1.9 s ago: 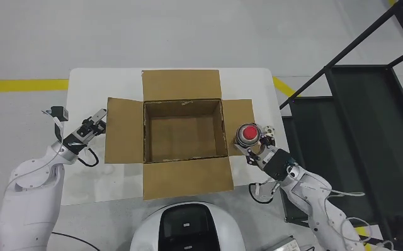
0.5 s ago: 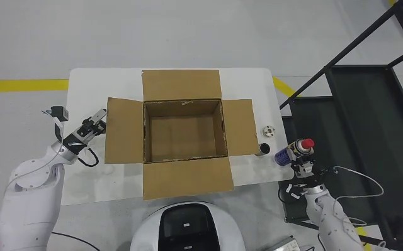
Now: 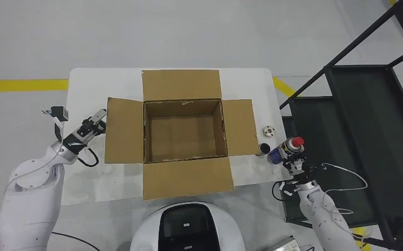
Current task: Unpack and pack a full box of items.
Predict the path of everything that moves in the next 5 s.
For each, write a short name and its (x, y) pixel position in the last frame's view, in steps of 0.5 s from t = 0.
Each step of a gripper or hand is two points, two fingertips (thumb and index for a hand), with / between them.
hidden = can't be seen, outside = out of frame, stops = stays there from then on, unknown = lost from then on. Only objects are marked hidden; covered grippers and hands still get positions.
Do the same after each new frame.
blue spray can with red cap: (284, 151) (283, 152) (284, 154) (284, 154) (285, 153) (286, 152) (292, 149) (263, 131) (238, 117) (228, 119) (224, 119)
robot's right gripper: (279, 147)/(291, 142) (277, 148)/(289, 143) (273, 160)/(299, 149) (274, 169)/(300, 157) (272, 161)/(297, 151) (275, 152)/(292, 147) (283, 149)/(295, 144) (268, 128)/(285, 117) (218, 127)/(231, 111) (210, 128)/(223, 112) (210, 128)/(223, 112)

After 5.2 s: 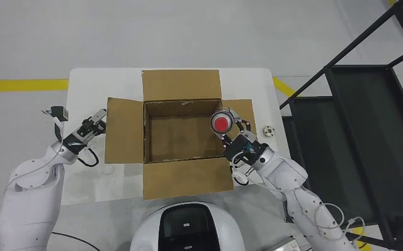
blue spray can with red cap: (224, 119) (212, 119) (188, 109) (190, 117) (188, 127) (186, 136) (190, 148) (192, 151) stops
robot's right gripper: (210, 128)/(223, 112) (201, 128)/(212, 111) (184, 121)/(190, 104) (189, 128)/(190, 113) (190, 138)/(189, 123) (173, 145)/(173, 113) (177, 150)/(186, 109) (216, 162)/(236, 125) (226, 162)/(248, 127) (227, 162)/(250, 127) (260, 163)/(285, 139)

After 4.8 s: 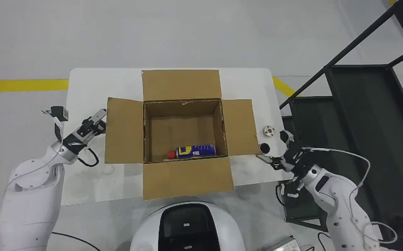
dark metal tube: (263, 149) (263, 149) (263, 149) (263, 150) (263, 150) (269, 143) (272, 128) (231, 121) (212, 123) (200, 127) (193, 130)
robot's right gripper: (255, 158)/(279, 131) (255, 166)/(278, 144) (251, 161)/(273, 143) (248, 160)/(267, 144) (254, 153)/(260, 148) (261, 148)/(268, 143) (270, 129)/(278, 121) (220, 129)/(225, 118) (208, 129)/(212, 119) (196, 130)/(200, 119) (186, 135)/(189, 126)

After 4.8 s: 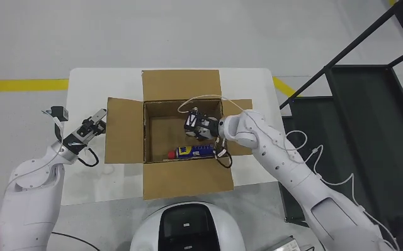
robot's right gripper: (187, 133)/(190, 124) (187, 136)/(190, 127) (188, 138)/(191, 130) (183, 142)/(190, 112) (196, 141)/(207, 103) (244, 138)/(266, 111) (245, 138)/(267, 112) (265, 127)/(291, 109) (260, 134)/(282, 121) (259, 135)/(281, 125) (258, 136)/(279, 125)

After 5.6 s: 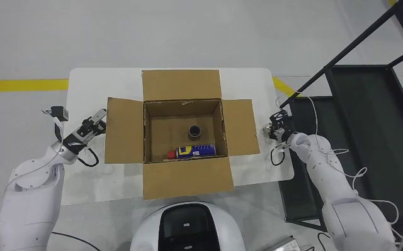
round metal flange with holes: (269, 131) (273, 114) (250, 101) (223, 103) (221, 103) (195, 115) (175, 125) (176, 128) (177, 131) (178, 134) (179, 137)
robot's left gripper: (108, 121)/(104, 111) (108, 121)/(104, 111) (108, 121)/(104, 111) (108, 121)/(104, 111) (108, 121)/(104, 111) (108, 121)/(104, 111) (108, 121)/(104, 111) (108, 121)/(104, 111) (108, 121)/(104, 111) (108, 121)/(104, 111) (99, 119)/(95, 107)
robot's right gripper: (263, 129)/(270, 125) (264, 115)/(272, 110) (241, 107)/(248, 97) (215, 111)/(220, 100) (215, 111)/(220, 100) (185, 122)/(185, 110) (172, 134)/(170, 123) (173, 135)/(172, 124) (176, 137)/(174, 123) (172, 138)/(168, 106) (172, 141)/(168, 105)

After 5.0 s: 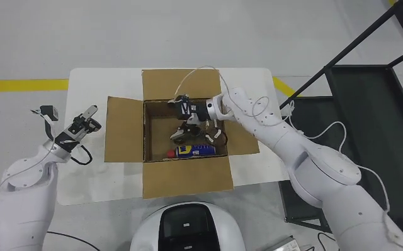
cardboard box flap: (125, 131) (125, 131) (125, 131) (136, 130) (147, 129) (156, 128) stops
robot's left gripper: (99, 119)/(95, 107) (105, 116)/(94, 100) (108, 115)/(94, 100) (113, 115)/(98, 99) (133, 111)/(119, 96) (159, 114)/(157, 100) (159, 113)/(159, 101) (155, 111)/(154, 99) stops
robot's right gripper: (172, 141)/(168, 105) (190, 145)/(187, 106) (191, 144)/(188, 105) (208, 135)/(207, 102) (261, 126)/(258, 99) (280, 127)/(273, 113) (278, 119)/(268, 114) (276, 116)/(265, 111) (274, 114)/(266, 113) (258, 120)/(250, 124) (269, 111)/(243, 124)

